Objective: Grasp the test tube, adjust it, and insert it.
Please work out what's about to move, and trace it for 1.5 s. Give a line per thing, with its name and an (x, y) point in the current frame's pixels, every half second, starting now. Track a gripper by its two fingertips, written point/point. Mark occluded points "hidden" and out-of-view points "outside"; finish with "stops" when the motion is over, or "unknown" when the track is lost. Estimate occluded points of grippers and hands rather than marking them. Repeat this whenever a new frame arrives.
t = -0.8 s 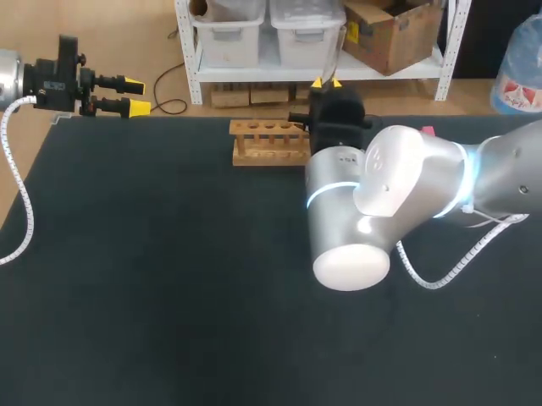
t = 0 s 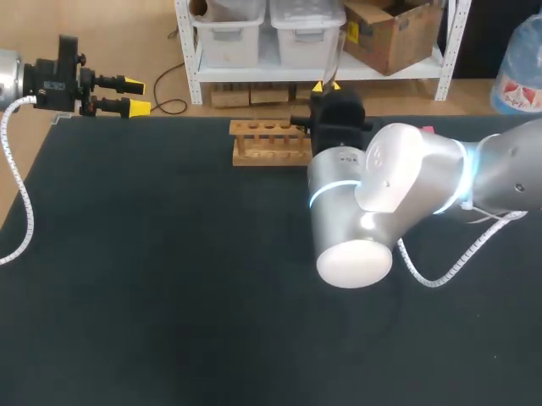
clear glass test tube: (329, 79) (324, 87) (322, 94) (320, 100)
robot's right gripper: (322, 86)/(333, 87) (319, 95)/(330, 96) (316, 103)/(326, 104) (313, 110)/(323, 110)

